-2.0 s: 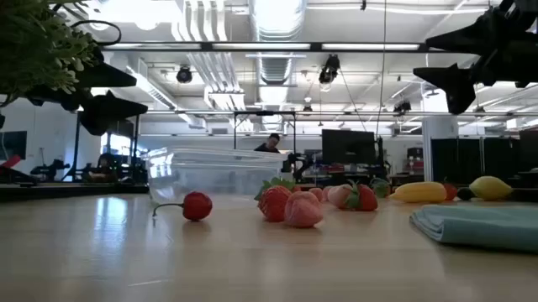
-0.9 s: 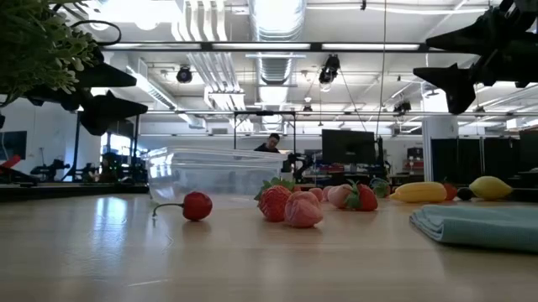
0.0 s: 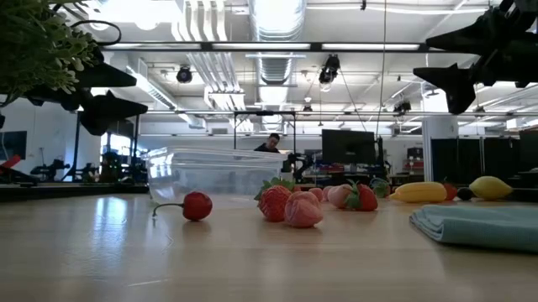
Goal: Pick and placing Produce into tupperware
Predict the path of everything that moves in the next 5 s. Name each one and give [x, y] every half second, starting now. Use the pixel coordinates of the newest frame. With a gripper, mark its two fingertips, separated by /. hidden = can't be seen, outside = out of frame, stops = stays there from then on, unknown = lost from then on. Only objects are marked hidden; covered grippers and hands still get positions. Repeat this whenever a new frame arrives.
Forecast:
robot's right gripper: [423, 47]/[413, 73] [423, 47]/[413, 73] [423, 47]/[413, 73] [423, 45]/[413, 71] [423, 45]/[413, 71] [423, 45]/[413, 71] [422, 46]/[412, 72] [422, 46]/[412, 72] [416, 54]/[411, 76] [415, 54]/[415, 83] [430, 5]/[422, 34]

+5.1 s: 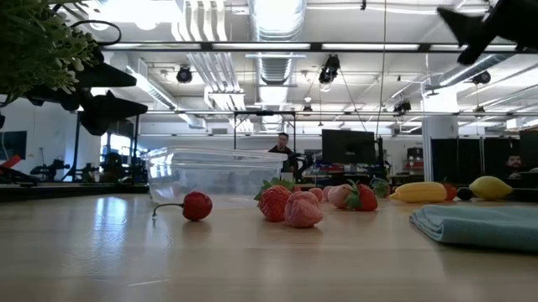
robot's right gripper: outside/[437, 5] outside [405, 7]/[417, 20] [411, 23]/[426, 37] outside/[407, 8] outside/[384, 2] [417, 52]/[437, 59] [400, 83]/[426, 81] [442, 100]/[477, 102] [446, 135]/[480, 139] [430, 133]/[462, 138]

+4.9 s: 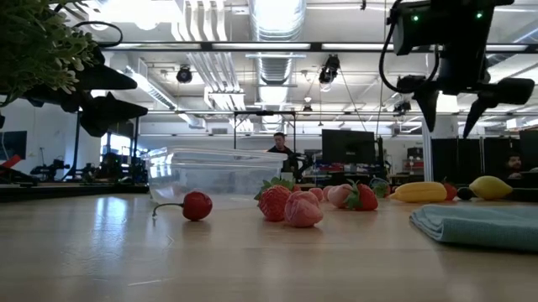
robot's right gripper: [432, 131]/[464, 136] [409, 123]/[438, 131] [392, 110]/[419, 119] [417, 126]/[436, 133] [435, 144]/[451, 151] [477, 136]/[495, 134] [491, 148]/[507, 149] [485, 164]/[498, 164] [474, 153]/[491, 154] [469, 151]/[488, 150] [469, 153]/[488, 153]

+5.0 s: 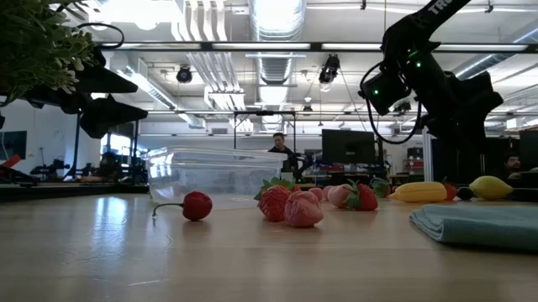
yellow lemon: [490, 188] [490, 188] [493, 188] [492, 188] [493, 188] [494, 189] [480, 186] [453, 173] [422, 148] [373, 128] [311, 116]
robot's right gripper: [469, 153]/[488, 153] [489, 172]/[506, 173] [491, 181]/[507, 184] [495, 187]/[510, 190] [494, 188]/[511, 190] [497, 190]/[512, 190] [482, 190]/[500, 189] [450, 178]/[467, 177] [417, 149]/[436, 150] [361, 128]/[380, 135] [297, 112]/[313, 127]

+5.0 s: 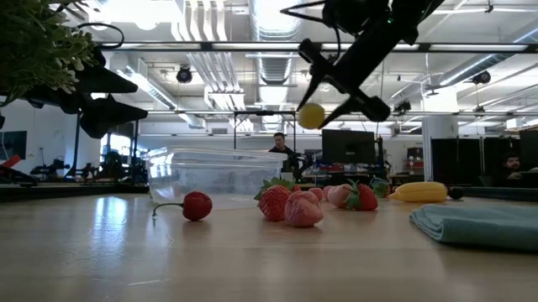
yellow lemon: [311, 116] [241, 120] [216, 127] [195, 157] [174, 188] stops
robot's right gripper: [297, 112]/[313, 127] [228, 114]/[245, 131] [202, 122]/[221, 137] [195, 125]/[228, 149] [194, 116]/[230, 148] [191, 111]/[226, 144] [176, 75]/[212, 120] [169, 67]/[201, 118] [160, 59]/[188, 108] [230, 87]/[261, 111] [315, 135]/[330, 138]

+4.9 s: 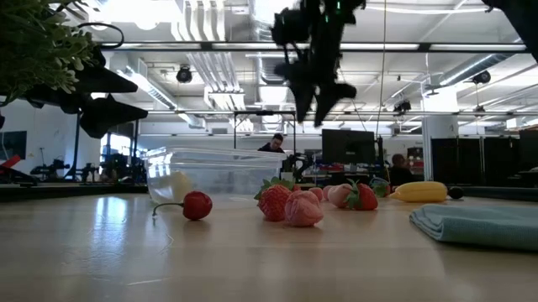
robot's right gripper: [304, 125]/[318, 128] [379, 151]/[397, 151] [396, 163]/[427, 166] [411, 159]/[428, 165] [406, 173]/[420, 179] [413, 183]/[428, 186] [410, 193]/[425, 195] [412, 191]/[429, 193] [416, 192]/[425, 193] [413, 191]/[420, 192] [347, 153]/[356, 156]

